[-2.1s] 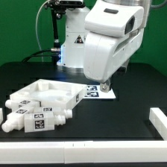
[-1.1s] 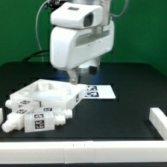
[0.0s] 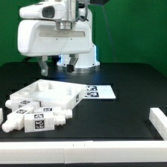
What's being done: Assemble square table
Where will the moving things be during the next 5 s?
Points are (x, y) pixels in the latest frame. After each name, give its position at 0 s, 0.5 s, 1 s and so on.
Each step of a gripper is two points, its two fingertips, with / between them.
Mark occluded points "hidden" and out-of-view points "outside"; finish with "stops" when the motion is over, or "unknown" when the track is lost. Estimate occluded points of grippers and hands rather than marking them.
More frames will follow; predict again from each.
white square tabletop: (50, 94) (50, 94) (50, 94) (50, 94) (50, 94) (50, 94) (50, 94) (50, 92) (87, 90) (109, 90) (109, 94)
white threaded table leg: (23, 105) (23, 105) (23, 105) (23, 105) (23, 105) (23, 105) (23, 105) (23, 105) (21, 107) (19, 109) (19, 109)
gripper: (47, 74)/(67, 71) (40, 72)/(62, 72) (22, 73)/(45, 72) (10, 78)/(34, 78) (6, 82)/(30, 82) (8, 94)/(32, 94) (13, 95)/(27, 95) (19, 95)/(21, 95) (56, 90)/(58, 90) (72, 97)/(75, 97) (70, 96)/(73, 96)

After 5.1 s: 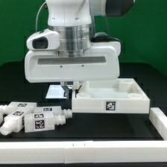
white square tabletop: (109, 95) (118, 99) (121, 117) (123, 120) (125, 125) stops
gripper: (71, 97)/(74, 97) (79, 101)/(81, 101) (80, 118)/(83, 118) (82, 123)/(85, 123) (84, 135)/(87, 135) (84, 134)/(87, 134) (65, 123)/(88, 123) (59, 119)/(92, 119) (56, 105)/(87, 102) (52, 105)/(81, 100) (33, 99)/(55, 91)

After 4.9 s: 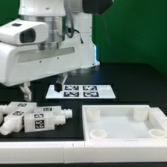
white threaded table leg: (19, 109) (19, 109) (19, 109) (19, 108) (19, 108) (24, 106) (41, 101) (59, 96) (67, 96) (70, 97) (68, 97)
gripper: (32, 99)/(55, 91) (25, 99)/(43, 91) (13, 100)/(32, 92) (10, 106)/(27, 97) (9, 109)/(27, 99) (13, 106)/(21, 102) (29, 95)/(38, 92) (50, 92)/(60, 90) (62, 91)/(72, 90) (63, 92)/(73, 91) (61, 92)/(71, 92)

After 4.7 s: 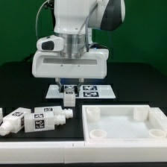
white threaded table leg: (69, 97) (66, 97) (66, 97) (66, 97) (66, 97) (67, 96) (70, 94) (75, 91) (89, 88) (102, 84) (119, 83)
gripper: (64, 92)/(74, 92) (61, 92)/(71, 92) (54, 92)/(78, 91) (54, 96)/(78, 96) (54, 95)/(78, 94) (56, 98)/(80, 97) (59, 98)/(76, 98) (72, 89)/(83, 89) (80, 79)/(92, 79) (105, 74)/(118, 74) (107, 73)/(121, 72)

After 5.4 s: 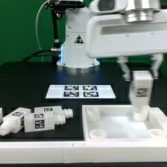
white threaded table leg: (141, 91) (162, 93) (158, 98) (159, 99) (158, 100) (157, 106) (160, 109) (159, 112) (158, 115) (158, 116) (157, 116)
gripper: (135, 80)/(150, 79) (158, 78)/outside (151, 87)/(166, 86) (152, 86)/outside (150, 86)/(166, 85) (149, 92)/(164, 92) (153, 95)/outside (151, 100)/(166, 99) (151, 102)/(166, 101) (146, 100)/outside (140, 106)/outside

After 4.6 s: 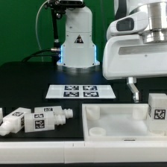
white threaded table leg: (158, 116) (156, 116) (155, 116) (156, 116) (158, 118) (159, 119) (159, 119) (160, 119) (159, 119) stops
gripper: (144, 101)/outside (138, 107)/outside (146, 106)/(164, 106) (149, 106)/(164, 109) (161, 108)/outside (151, 103)/outside (142, 104)/outside (150, 110)/outside (152, 109)/outside (156, 109)/(164, 114) (147, 105)/outside

